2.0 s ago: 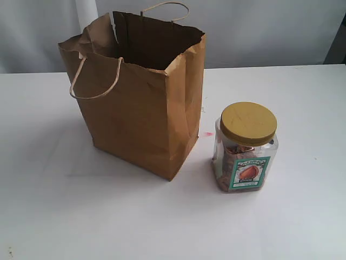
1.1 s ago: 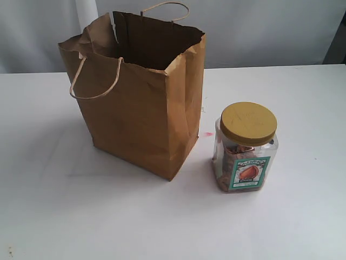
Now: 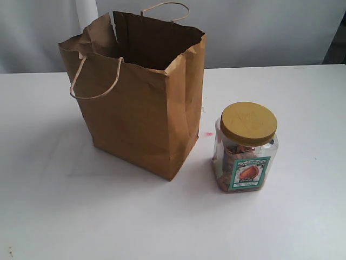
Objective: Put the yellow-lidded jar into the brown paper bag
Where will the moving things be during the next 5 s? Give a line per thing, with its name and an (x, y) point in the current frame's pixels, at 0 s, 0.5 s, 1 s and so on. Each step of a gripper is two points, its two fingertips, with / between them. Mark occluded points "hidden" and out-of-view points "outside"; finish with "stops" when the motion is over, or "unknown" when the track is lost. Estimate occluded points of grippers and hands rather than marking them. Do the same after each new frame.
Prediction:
robot's right gripper: outside (324, 98)/(324, 98) (261, 47)/(261, 47) (242, 87)/(242, 87) (216, 95)/(271, 78) (216, 96)/(271, 78) (221, 100)/(275, 81) (218, 110)/(271, 93) (222, 121)/(275, 103) (219, 132)/(270, 115) (222, 137)/(268, 121)

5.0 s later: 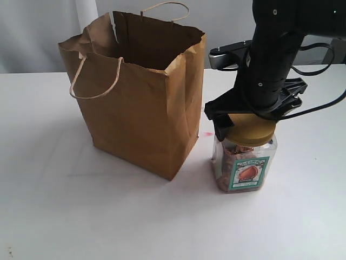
yellow-lidded clear jar: (245, 147) (256, 123) (271, 54) (258, 6) (208, 17) (157, 28) (149, 57) (152, 82) (152, 95) hidden hidden
robot's right gripper: (222, 137)/(268, 121) (236, 131)/(282, 112) (261, 3)/outside outside outside outside (134, 51)/(166, 32) (137, 74)/(166, 55) (138, 82)/(167, 64) (140, 89)/(169, 70) (141, 89)/(169, 71)

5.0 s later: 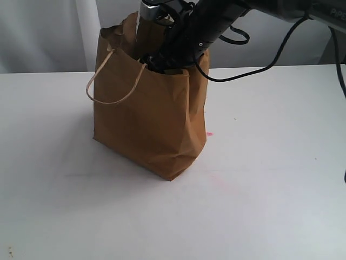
robot's right gripper: (141, 89)/(169, 71) (139, 90)/(170, 70) (139, 90)/(170, 70) (126, 60)/(159, 43) (142, 8)/(142, 8) (202, 40)/(202, 40) (299, 125)/(299, 125) outside outside outside outside

